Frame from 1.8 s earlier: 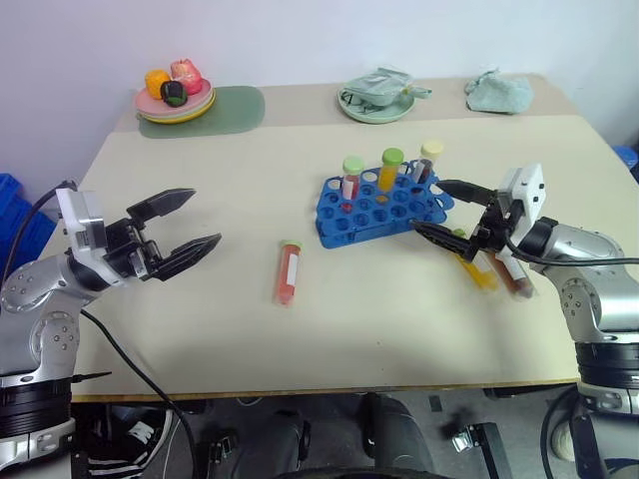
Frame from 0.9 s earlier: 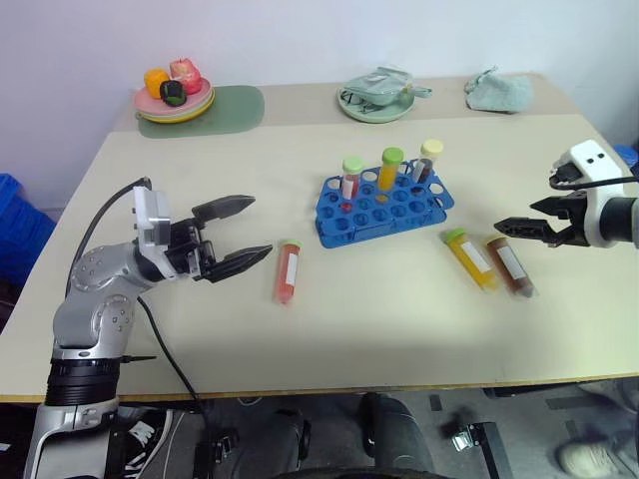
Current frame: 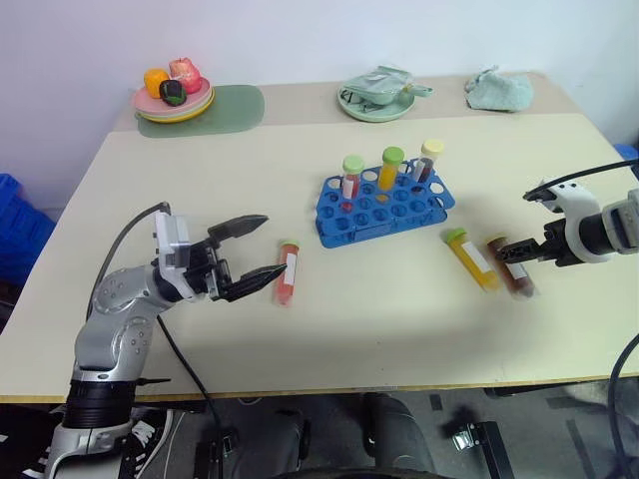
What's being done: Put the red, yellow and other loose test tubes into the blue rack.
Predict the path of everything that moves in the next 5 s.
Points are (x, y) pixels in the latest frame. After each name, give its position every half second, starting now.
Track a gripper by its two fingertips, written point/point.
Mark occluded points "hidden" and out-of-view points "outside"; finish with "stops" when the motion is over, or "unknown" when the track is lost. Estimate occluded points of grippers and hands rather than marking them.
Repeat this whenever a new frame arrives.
brown test tube with cream cap: (510, 265) (510, 265) (510, 265) (510, 265) (503, 210) (462, 146) (441, 150) (429, 162) (428, 170) (428, 174) (425, 184)
yellow test tube with green cap: (472, 259) (472, 259) (472, 259) (472, 259) (470, 259) (468, 258) (460, 256) stops
red test tube with light green cap: (288, 272) (288, 272) (286, 271) (284, 271) (279, 272) (269, 273) (260, 274) stops
left gripper: (269, 218)/(288, 265) (266, 223)/(287, 270) (267, 219)/(288, 266) (267, 214)/(288, 262) (266, 194)/(285, 242) (257, 185)/(274, 232) (242, 193)/(260, 241) stops
right gripper: (524, 246)/(496, 255) (525, 264)/(501, 274) (524, 269)/(503, 277) (522, 268)/(503, 276) (515, 217)/(495, 227) (470, 159)/(443, 163) (449, 158)/(423, 159) (438, 165)/(413, 169) (437, 173)/(414, 177) (437, 177)/(414, 181) (442, 177)/(407, 182)

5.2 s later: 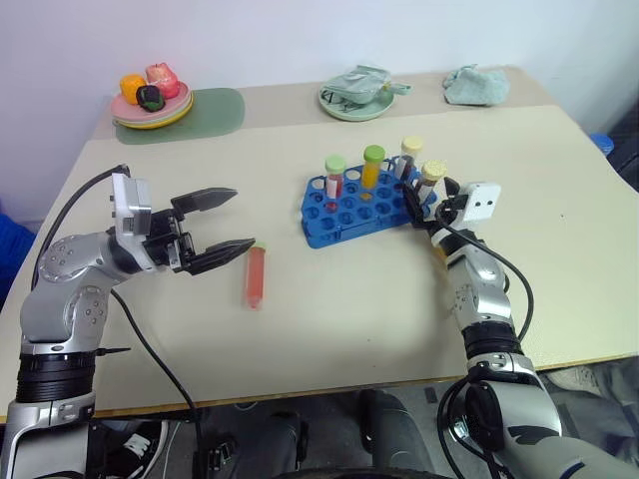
brown test tube with cream cap: (423, 191) (421, 191) (425, 191) (434, 191) (436, 192) (436, 192) (433, 192) (433, 192) (436, 192) (432, 192) (424, 190)
yellow test tube with green cap: (456, 253) (456, 253) (459, 253) (456, 261) (452, 264) (456, 262) (455, 261) (457, 259) (432, 242) (410, 183) (394, 164)
red test tube with light green cap: (255, 275) (255, 275) (256, 275) (257, 274) (249, 273) (243, 274) (236, 275) (227, 276) (229, 275) (226, 276) (220, 278)
left gripper: (238, 191)/(256, 239) (240, 191)/(258, 238) (247, 198)/(266, 244) (248, 209)/(268, 256) (249, 209)/(273, 253) (250, 209)/(275, 254) (251, 212)/(275, 257) (251, 211)/(275, 256) (250, 207)/(273, 251) (246, 193)/(269, 237) (244, 187)/(267, 232)
right gripper: (445, 177)/(403, 183) (438, 178)/(401, 193) (473, 216)/(443, 238) (479, 251)/(452, 263) (480, 264)/(457, 275) (469, 272)/(447, 283) (469, 270)/(452, 279) (470, 268)/(456, 276) (451, 250)/(434, 266) (421, 194)/(397, 200) (402, 176)/(376, 177)

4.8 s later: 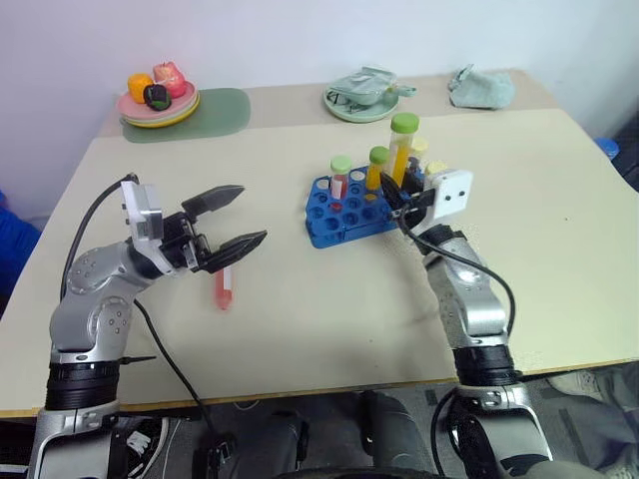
yellow test tube with green cap: (398, 158) (386, 173) (379, 182) (382, 181) (380, 181) stops
right gripper: (406, 171)/(380, 172) (396, 183)/(370, 185) (389, 192)/(365, 193) (392, 190)/(368, 192) (390, 189)/(367, 191) (392, 184)/(357, 192) (393, 183)/(354, 194) (396, 175)/(357, 187) (392, 179)/(353, 192) (389, 172)/(351, 184) (386, 170)/(359, 180)

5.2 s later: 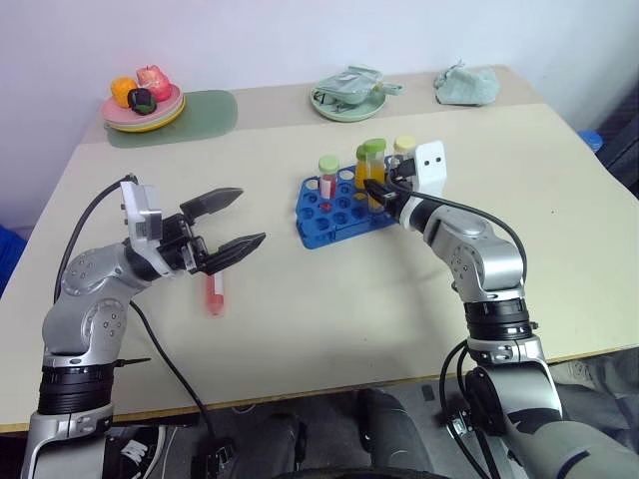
yellow test tube with green cap: (376, 178) (376, 177) (379, 171) (387, 173) (384, 176) (384, 177) (385, 180) (382, 189) (379, 201) (383, 201) (390, 201)
left gripper: (244, 190)/(266, 235) (244, 190)/(267, 234) (244, 190)/(267, 234) (244, 188)/(267, 233) (245, 188)/(268, 233) (246, 188)/(268, 233) (247, 188)/(268, 233) (247, 188)/(268, 233) (245, 190)/(266, 234) (232, 198)/(258, 237) (205, 208)/(240, 238)
right gripper: (384, 172)/(363, 181) (385, 171)/(366, 179) (390, 170)/(369, 172) (398, 175)/(376, 175) (395, 177)/(373, 177) (395, 178)/(373, 178) (396, 182)/(374, 182) (395, 187)/(367, 190) (407, 184)/(365, 200) (415, 194)/(385, 226) (395, 212)/(388, 265)

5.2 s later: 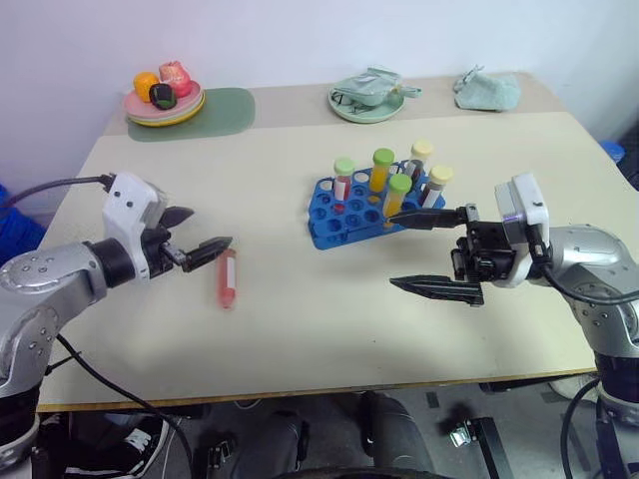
red test tube with light green cap: (227, 276) (227, 276) (227, 276) (227, 276) (227, 276) (227, 276) (219, 264) (207, 244) (208, 200) (269, 165) (333, 170)
left gripper: (194, 212)/(233, 238) (199, 223)/(235, 244) (205, 238)/(234, 256) (211, 253)/(234, 267) (217, 260)/(240, 274) (222, 269)/(240, 280) (215, 263)/(231, 271) (203, 248)/(219, 252) (201, 207)/(222, 211) (259, 169)/(285, 175) (324, 171)/(347, 179)
right gripper: (387, 220)/(389, 280) (381, 224)/(382, 284) (376, 227)/(377, 287) (371, 231)/(371, 289) (372, 234)/(372, 291) (373, 234)/(372, 290) (373, 232)/(370, 288) (373, 231)/(369, 286) (372, 223)/(363, 276) (384, 214)/(369, 260) (409, 217)/(389, 257)

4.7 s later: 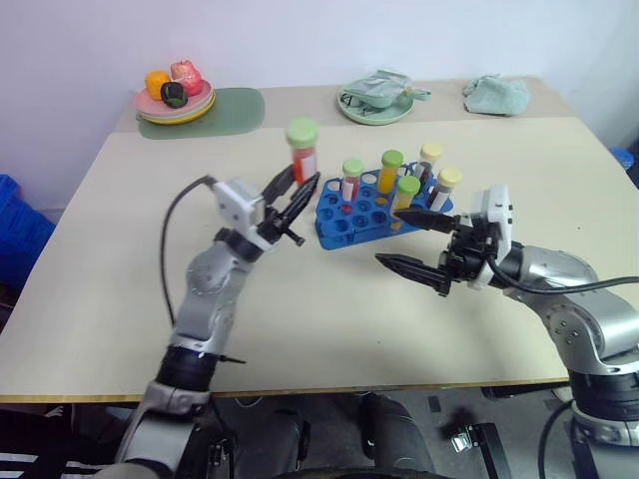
red test tube with light green cap: (305, 163) (351, 176) (356, 188) (360, 196) (365, 196) (367, 196) (363, 196) (369, 198) (366, 196) (363, 196) (362, 202)
left gripper: (295, 165)/(319, 173) (344, 175)/(365, 184) (349, 187)/(369, 197) (353, 195)/(371, 204) (357, 195)/(376, 204) (359, 196)/(378, 204) (355, 195)/(375, 203) (360, 198)/(380, 207) (358, 196)/(377, 205) (355, 196)/(374, 204) (354, 202)/(372, 212)
right gripper: (392, 213)/(375, 255) (420, 220)/(398, 257) (427, 218)/(402, 254) (430, 216)/(403, 252) (430, 216)/(403, 251) (430, 216)/(403, 251) (430, 215)/(402, 251) (429, 219)/(402, 255) (432, 221)/(404, 258) stops

